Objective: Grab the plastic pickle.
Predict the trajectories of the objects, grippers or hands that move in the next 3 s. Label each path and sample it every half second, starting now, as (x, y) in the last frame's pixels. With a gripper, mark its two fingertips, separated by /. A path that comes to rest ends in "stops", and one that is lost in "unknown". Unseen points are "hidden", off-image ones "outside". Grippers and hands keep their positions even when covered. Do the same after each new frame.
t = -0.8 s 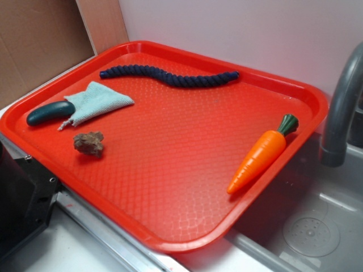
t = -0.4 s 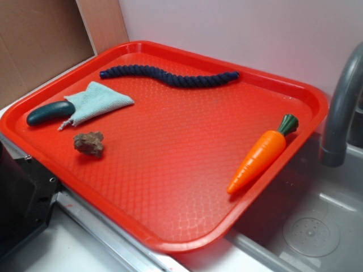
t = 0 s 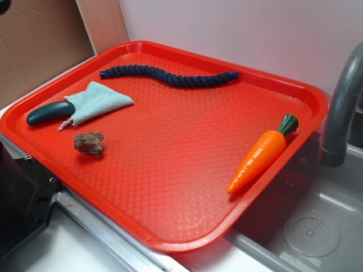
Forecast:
dark green plastic pickle: (50, 113) (50, 113) (50, 113) (50, 113) (48, 116) (45, 107) (45, 73)
robot's right gripper: (0, 13)/(20, 21) (31, 53)/(39, 70) (43, 86)/(49, 105) (51, 107)/(57, 130) (58, 117)/(63, 134) (50, 114)/(60, 128) (57, 60)/(76, 68)

